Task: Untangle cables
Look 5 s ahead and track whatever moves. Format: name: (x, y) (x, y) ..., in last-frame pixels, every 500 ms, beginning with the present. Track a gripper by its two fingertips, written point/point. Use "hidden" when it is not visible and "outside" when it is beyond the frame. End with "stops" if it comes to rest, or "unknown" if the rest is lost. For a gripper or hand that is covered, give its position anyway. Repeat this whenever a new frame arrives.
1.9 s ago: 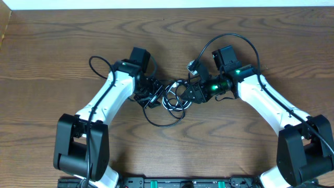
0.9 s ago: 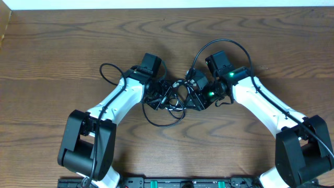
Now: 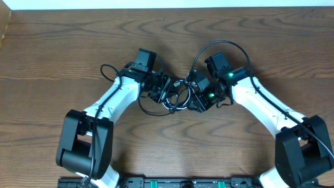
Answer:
black cable: (168, 97) (170, 95) (171, 94) (171, 94) (172, 93) (172, 91) (172, 90) (175, 90) (174, 89) stops
robot's left gripper: (178, 92)/(179, 91) (183, 76)/(183, 75) (187, 73)/(187, 72) (184, 71)/(184, 70) (184, 71)/(185, 70) (184, 70)/(184, 69) (183, 68)/(183, 67) (180, 66)/(180, 65) (173, 65)/(173, 64) stops
robot's right gripper: (187, 107)/(194, 102) (182, 105)/(188, 100) (181, 101)/(186, 96) (186, 104)/(190, 94) (180, 105)/(183, 96) (179, 96)/(181, 91) (178, 89)/(178, 89) (195, 85)/(195, 85) (206, 82)/(207, 76) (176, 100)/(180, 92) (173, 96)/(173, 96)

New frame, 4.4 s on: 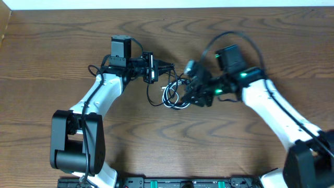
black cable: (173, 89) (173, 88) (182, 89) (175, 90) (173, 90) (173, 92) (176, 91) (180, 89) stops
white cable: (177, 94) (177, 94) (178, 94) (178, 94) (178, 94) (177, 95) (180, 93) (184, 90) stops
robot's left gripper: (173, 66)/(173, 65) (173, 66)/(173, 65) (174, 66)/(174, 65) (172, 66)/(172, 65) (171, 66)/(171, 65) (174, 73)/(174, 73) (184, 75)/(185, 74) (186, 71)/(186, 68) (184, 70)/(185, 67) (162, 66)/(164, 60) (154, 72)/(158, 65)
robot's right gripper: (180, 100)/(183, 92) (171, 97)/(171, 97) (194, 81)/(194, 81) (222, 73)/(223, 71) (187, 92)/(191, 88) (179, 90)/(184, 87) (191, 85)/(201, 81) (193, 83)/(203, 80) (189, 81)/(196, 78) (179, 84)/(184, 81) (184, 75)/(191, 72)

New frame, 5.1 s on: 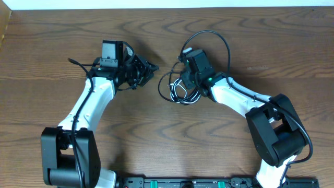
black cable: (181, 87) (182, 85) (182, 86) (182, 86) (182, 86) (182, 85) (184, 84) (186, 83) stops
robot's left gripper: (154, 74)/(158, 68) (153, 78)/(157, 72) (152, 80)/(156, 74) (147, 82)/(152, 76) (143, 84)/(149, 76) (143, 85)/(149, 78) (143, 86)/(149, 79) (143, 86)/(149, 79) (143, 86)/(149, 79) (143, 79)/(150, 71) (157, 57)/(164, 51)
robot's right gripper: (183, 73)/(190, 69) (186, 61)/(189, 60) (185, 61)/(189, 59) (177, 63)/(183, 59) (183, 69)/(185, 68) (187, 64)/(192, 61) (190, 66)/(198, 61) (197, 64)/(207, 62) (203, 64)/(210, 64) (204, 67)/(204, 67) (200, 50)/(200, 50)

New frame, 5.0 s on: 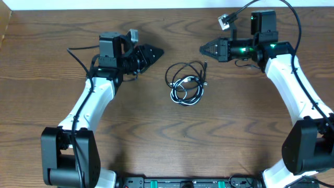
black cable: (187, 82) (187, 82) (187, 82) (187, 82) (187, 82) (187, 82) (191, 82) (195, 81) (199, 82) (198, 81) (196, 80)
robot's left gripper: (157, 57)/(164, 51) (153, 71)/(161, 65) (151, 76)/(160, 70) (151, 76)/(160, 70) (151, 76)/(160, 70) (151, 76)/(160, 70) (151, 78)/(160, 71) (150, 77)/(159, 71) (154, 79)/(164, 74) (157, 73)/(168, 70) (155, 78)/(167, 76)
robot's right gripper: (200, 50)/(200, 50) (194, 67)/(203, 67) (184, 89)/(192, 91) (192, 87)/(192, 87) (193, 69)/(202, 70) (183, 71)/(191, 71) (205, 66)/(214, 67) (227, 75)/(236, 76) (229, 73)/(229, 73) (228, 62)/(232, 64) (211, 67)/(220, 67)

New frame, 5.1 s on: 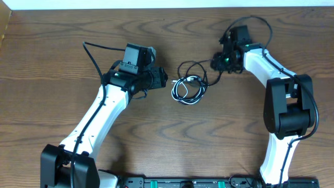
robot's left gripper: (155, 79)/(167, 78) (154, 80)/(167, 78) (154, 80)/(167, 78) (154, 80)/(167, 78) (154, 80)/(166, 78) (154, 80)/(166, 78) (154, 80)/(167, 78) (165, 68)/(176, 70) (174, 87)/(184, 91) (185, 84)/(195, 91) (190, 83)/(199, 90)
robot's right gripper: (213, 65)/(220, 66) (223, 65)/(227, 67) (215, 69)/(221, 70) (210, 69)/(218, 71) (211, 65)/(221, 66) (211, 68)/(222, 68) (216, 70)/(216, 70) (208, 61)/(208, 61) (202, 59)/(202, 59) stops

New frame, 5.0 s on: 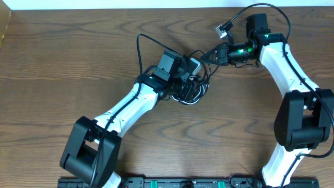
black cable: (195, 78) (194, 78) (194, 77) (194, 77) (194, 76) (199, 74) (205, 71) (211, 67) (215, 79) (213, 82) (212, 83)
robot's left gripper: (190, 83)/(199, 90) (192, 83)/(200, 89) (196, 84)/(198, 85) (198, 78)/(199, 79) (191, 70)/(192, 71) (173, 62)/(174, 63) (171, 78)/(172, 78) (165, 81)/(166, 81) (165, 83)/(166, 83) (160, 81)/(163, 81) (158, 81)/(161, 80)
robot's right gripper: (201, 59)/(201, 59) (201, 59)/(201, 59) (201, 58)/(201, 58) (205, 58)/(205, 58) (210, 57)/(210, 57) (215, 57)/(215, 57) (216, 40)/(216, 40) (249, 31)/(249, 31) (258, 63)/(261, 64) (248, 56)/(269, 62) (230, 53)/(244, 54)

